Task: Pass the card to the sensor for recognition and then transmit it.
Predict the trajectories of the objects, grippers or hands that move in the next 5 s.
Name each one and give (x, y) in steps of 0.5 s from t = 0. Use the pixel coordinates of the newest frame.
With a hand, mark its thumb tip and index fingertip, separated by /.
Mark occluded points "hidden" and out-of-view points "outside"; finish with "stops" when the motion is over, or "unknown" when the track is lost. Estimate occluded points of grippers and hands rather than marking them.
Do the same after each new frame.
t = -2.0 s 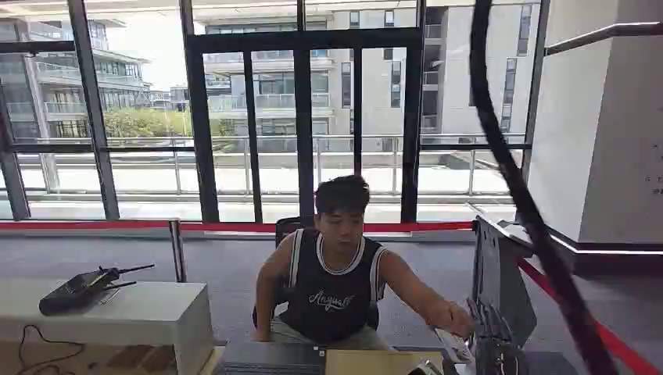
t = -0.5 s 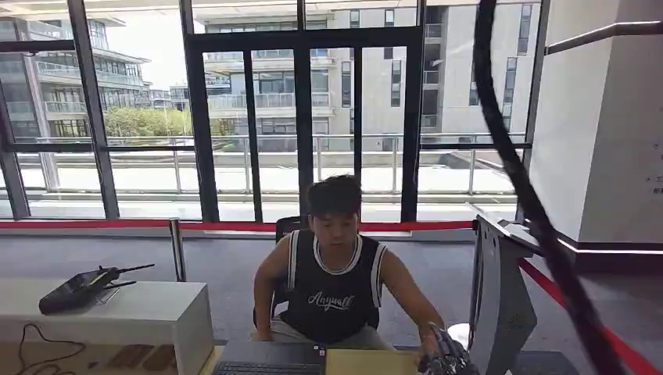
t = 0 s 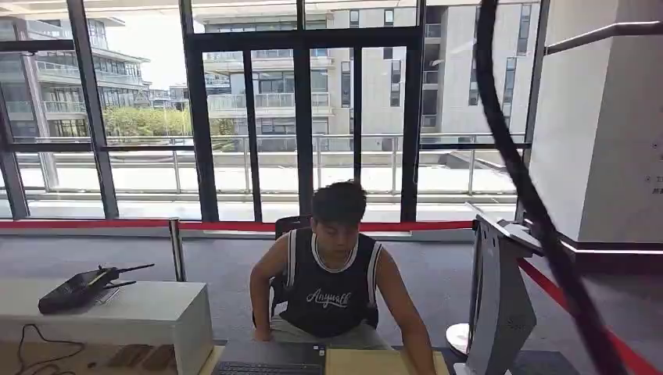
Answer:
small white card: hidden hidden hidden hidden hidden hidden (447, 366) (418, 367) hidden hidden hidden
robot hand: outside outside outside outside outside outside (414, 371)/(455, 319) (394, 372)/(429, 323) (383, 373)/(407, 340) outside outside
human hand on the right: outside outside outside outside outside outside (437, 361)/(449, 359) (412, 358)/(422, 362) (414, 361)/(428, 368) (422, 364)/(438, 372) (420, 367)/(437, 373)

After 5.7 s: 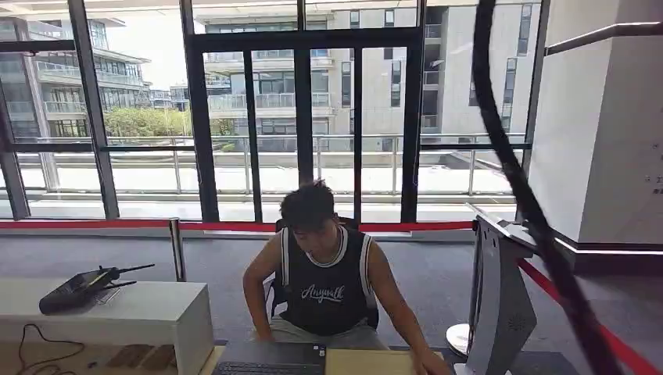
human hand on the right: (418, 371)/(435, 373) (418, 371)/(435, 373) (418, 371)/(435, 373) (418, 370)/(435, 373) (417, 370)/(435, 373) (417, 370)/(435, 373) (419, 370)/(437, 373) (399, 357)/(421, 370) (386, 349)/(408, 367) (387, 351)/(403, 365) (388, 353)/(399, 363)

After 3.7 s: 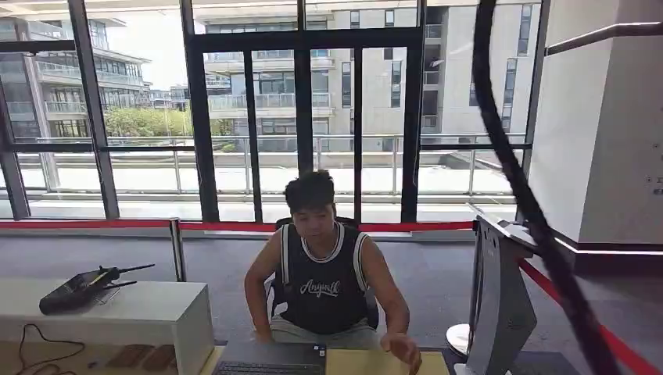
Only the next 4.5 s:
small white card: hidden hidden hidden hidden (379, 368) (380, 370) (374, 368) (339, 327) (341, 312) (349, 325)
human hand on the left: (273, 337)/(267, 346) (273, 337)/(267, 346) (273, 337)/(267, 346) (272, 337)/(266, 346) (283, 334)/(277, 344) (287, 338)/(279, 351) (287, 323)/(280, 334) (312, 308)/(307, 316) (344, 307)/(345, 316) (351, 318)/(354, 329)
human hand on the right: (385, 348)/(410, 368) (386, 350)/(406, 366) (387, 352)/(401, 364) (388, 353)/(397, 363) (378, 361)/(387, 368) (377, 365)/(385, 371) (372, 362)/(379, 369) (344, 325)/(344, 332) outside outside

